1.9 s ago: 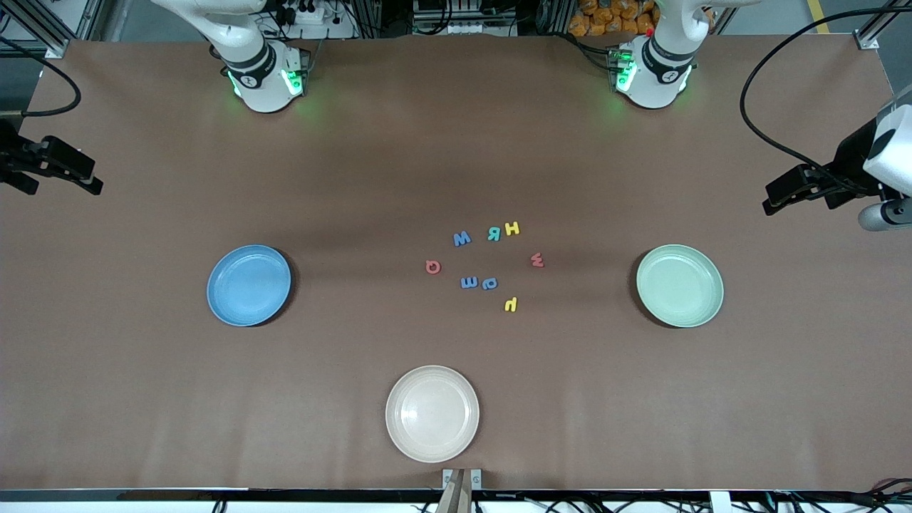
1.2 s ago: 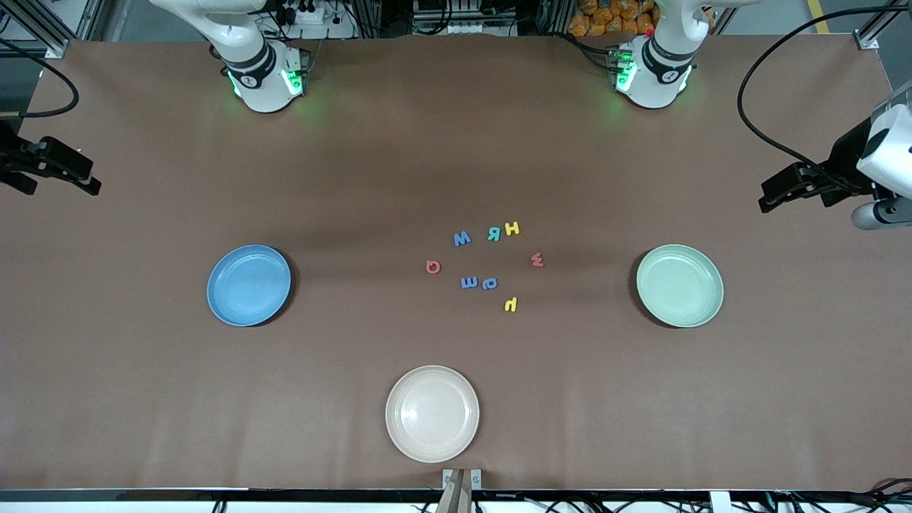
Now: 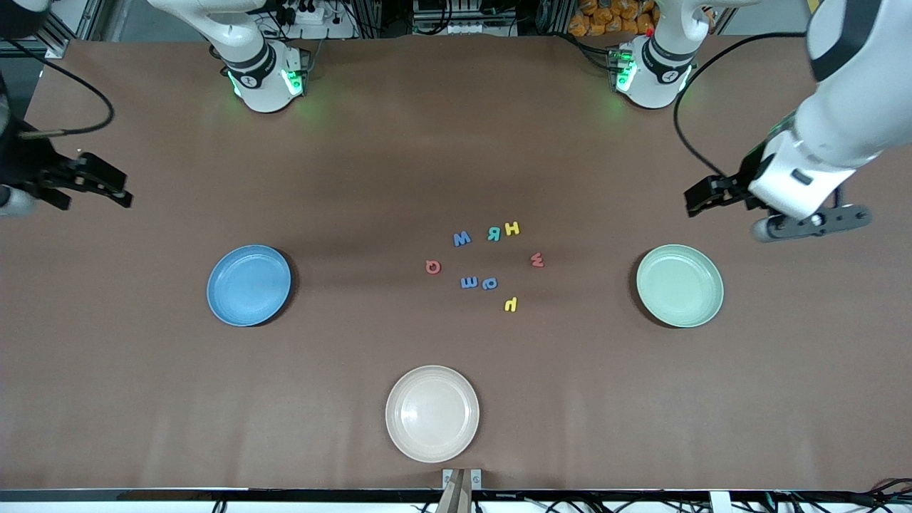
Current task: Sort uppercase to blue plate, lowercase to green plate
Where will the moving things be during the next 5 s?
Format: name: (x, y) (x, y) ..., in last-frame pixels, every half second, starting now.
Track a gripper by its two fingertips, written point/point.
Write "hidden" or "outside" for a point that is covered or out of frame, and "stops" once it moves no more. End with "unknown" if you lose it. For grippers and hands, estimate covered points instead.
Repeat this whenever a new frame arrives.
robot's left gripper: (689, 214)/(743, 206) (625, 239)/(673, 232) (566, 259)/(609, 252) (537, 265)/(578, 259) (523, 274)/(561, 268) (522, 275)/(557, 266) (520, 271)/(555, 262) (521, 269)/(556, 260) (522, 269)/(554, 260) (523, 268)/(551, 261) (524, 267)/(546, 261)
robot's right gripper: (73, 205)/(130, 203) (113, 215)/(168, 211) (143, 229)/(195, 224) (190, 243)/(239, 235) (243, 265)/(289, 249) (283, 271)/(323, 252) (334, 276)/(368, 257) (367, 275)/(399, 260) (390, 277)/(420, 267) (408, 276)/(438, 266) (412, 276)/(440, 267)

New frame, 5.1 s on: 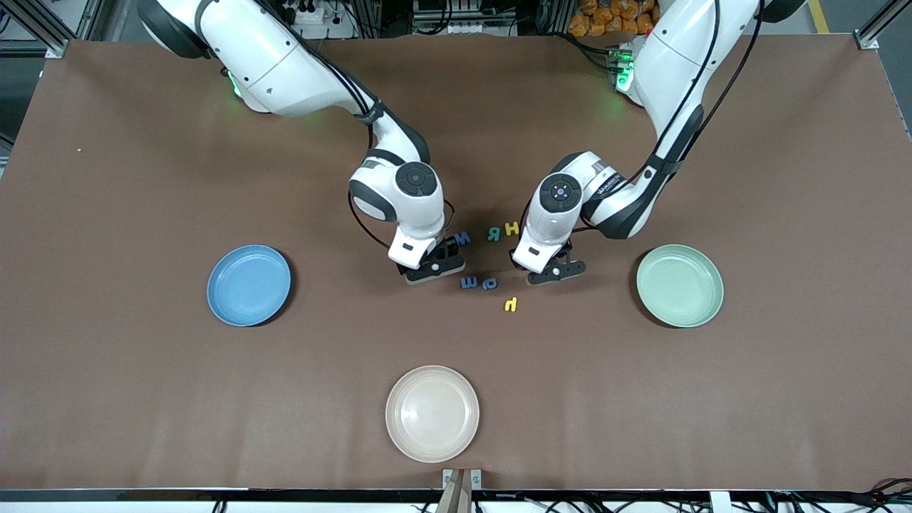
robot's left gripper: (525, 267)/(545, 261) (527, 266)/(538, 264) (530, 267)/(540, 265) (594, 280)/(606, 279) (659, 287)/(671, 288) (667, 286)/(680, 287) (663, 297)/(701, 300) (663, 297)/(709, 299) (639, 289)/(686, 291) (567, 293)/(610, 299) (507, 294)/(545, 302)
robot's right gripper: (414, 276)/(442, 267) (419, 271)/(447, 263) (418, 271)/(444, 265) (423, 274)/(436, 270) (401, 281)/(415, 279) (317, 279)/(333, 278) (228, 263)/(244, 262) (238, 276)/(252, 275) (206, 291)/(241, 290) (162, 263)/(207, 263) (155, 233)/(203, 232)

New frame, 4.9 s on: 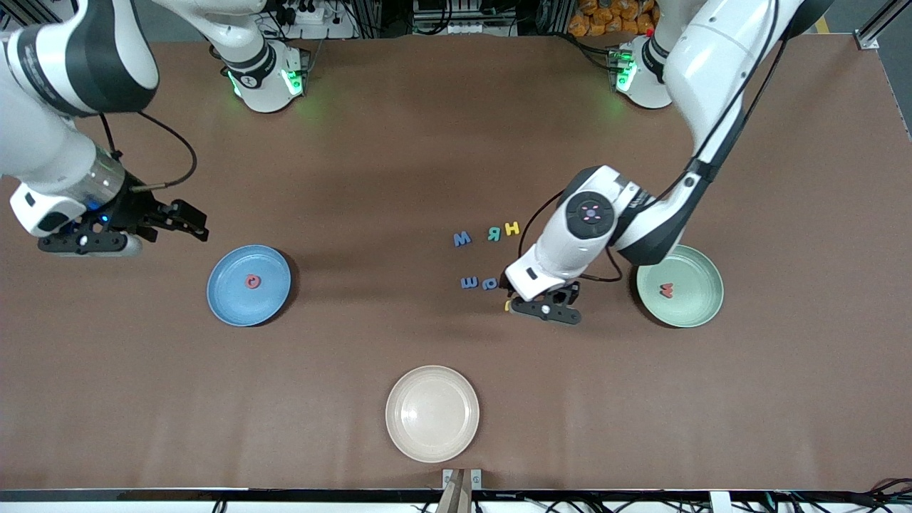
robot's left gripper: (511, 294)/(549, 303) (503, 299)/(539, 307) (501, 301)/(534, 307) (496, 300)/(527, 305) (502, 304)/(522, 307) (502, 304)/(517, 307) (506, 306)/(517, 308) (584, 325)/(595, 328) (665, 315)/(677, 319) (669, 294)/(680, 297) (668, 294)/(697, 300)
robot's right gripper: (156, 237)/(204, 237) (146, 210)/(197, 207) (147, 210)/(198, 207) (190, 209)/(240, 206) (185, 209)/(237, 207) (186, 209)/(237, 207) (201, 206)/(247, 205) (302, 201)/(346, 196) (383, 224)/(422, 213) (428, 226)/(462, 214) (440, 227)/(471, 219)

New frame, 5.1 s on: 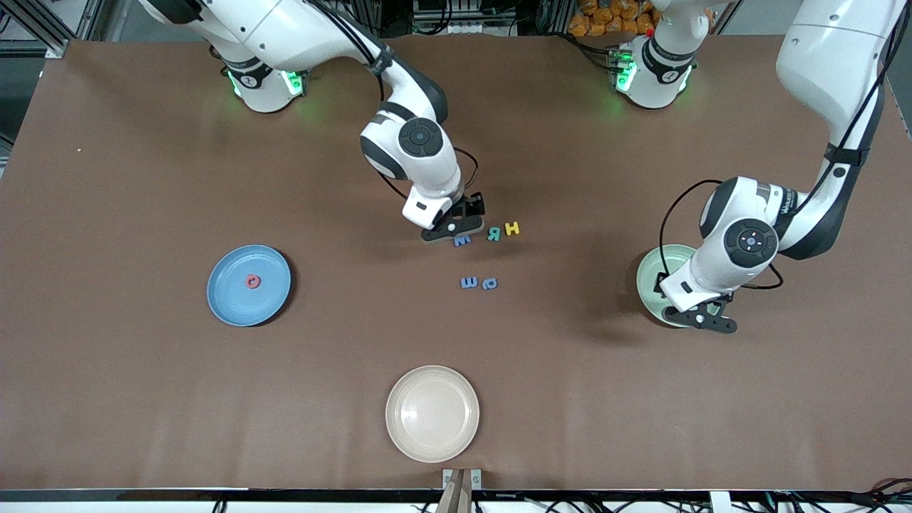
blue letter M: (462, 238) (462, 238) hidden hidden hidden hidden hidden hidden hidden hidden (235, 285)
robot's left gripper: (665, 295)/(697, 302) (631, 297)/(666, 304) (602, 298)/(637, 305) (580, 299)/(615, 307) (565, 290)/(598, 305) (561, 289)/(591, 310) (545, 281)/(571, 307) (536, 284)/(558, 312) (505, 281)/(523, 310) (486, 271)/(499, 299) (486, 272)/(496, 299)
robot's right gripper: (441, 230)/(471, 222) (445, 232)/(472, 225) (447, 237)/(472, 230) (449, 240)/(473, 234) (450, 243)/(471, 236) (451, 243)/(470, 237) (451, 246)/(466, 242) (403, 283)/(419, 280) (303, 291)/(321, 289) (240, 278)/(257, 276) (222, 280)/(244, 277)

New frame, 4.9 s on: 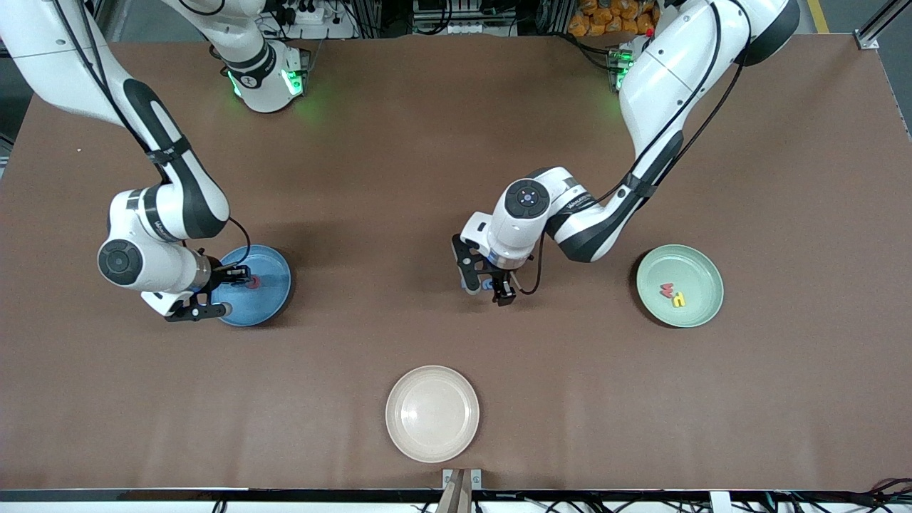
blue lowercase letter g: (489, 284) (489, 284) (489, 284) (489, 284) (491, 286) (494, 291) hidden hidden hidden (688, 306) (688, 306)
robot's left gripper: (486, 271)/(496, 299) (483, 271)/(492, 298) (486, 272)/(495, 297) (486, 274)/(492, 292) (486, 278)/(491, 289) (506, 293)/(511, 302) (619, 315)/(626, 324) (678, 297)/(688, 304) (685, 291)/(706, 305) (694, 299)/(732, 322) (694, 307)/(736, 330)
robot's right gripper: (226, 279)/(244, 277) (182, 289)/(222, 287) (116, 269)/(164, 270) (103, 258)/(150, 260) (98, 250)/(125, 252) (75, 241)/(108, 243) (82, 232)/(119, 233) (131, 233)/(173, 230) (255, 259)/(297, 257) (351, 276)/(392, 274) (417, 286)/(455, 283)

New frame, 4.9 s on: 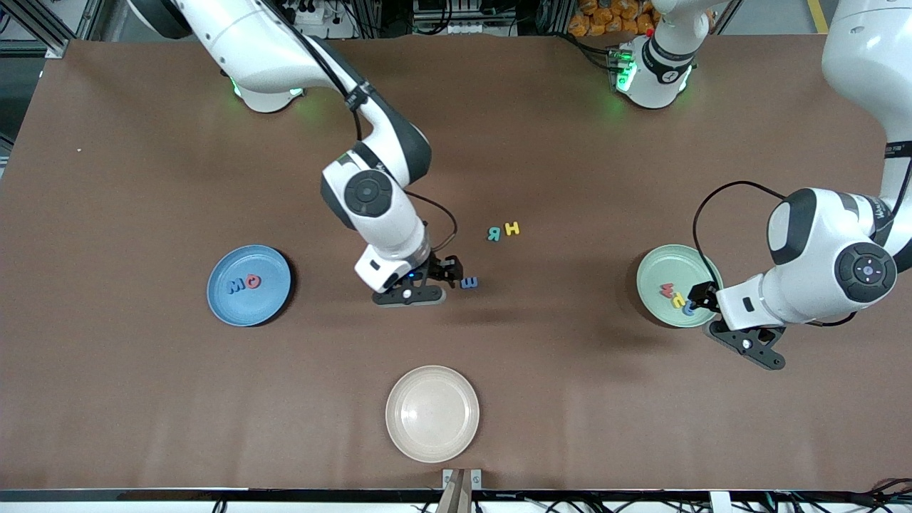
robot's left gripper: (695, 307)/(736, 330) (695, 308)/(738, 328) (706, 303)/(750, 321) (710, 301)/(754, 319) (711, 300)/(755, 317) (710, 301)/(754, 317) (703, 297)/(747, 312) (701, 292)/(744, 307) (696, 289)/(738, 302) (693, 289)/(733, 301) (693, 289)/(730, 300)
robot's right gripper: (412, 288)/(450, 285) (435, 281)/(470, 277) (445, 282)/(476, 280) (452, 281)/(482, 281) (453, 282)/(482, 282) (466, 267)/(495, 267) (473, 251)/(501, 251) (474, 238)/(500, 238) (478, 231)/(502, 232) (476, 232)/(498, 232) (479, 233)/(494, 233)

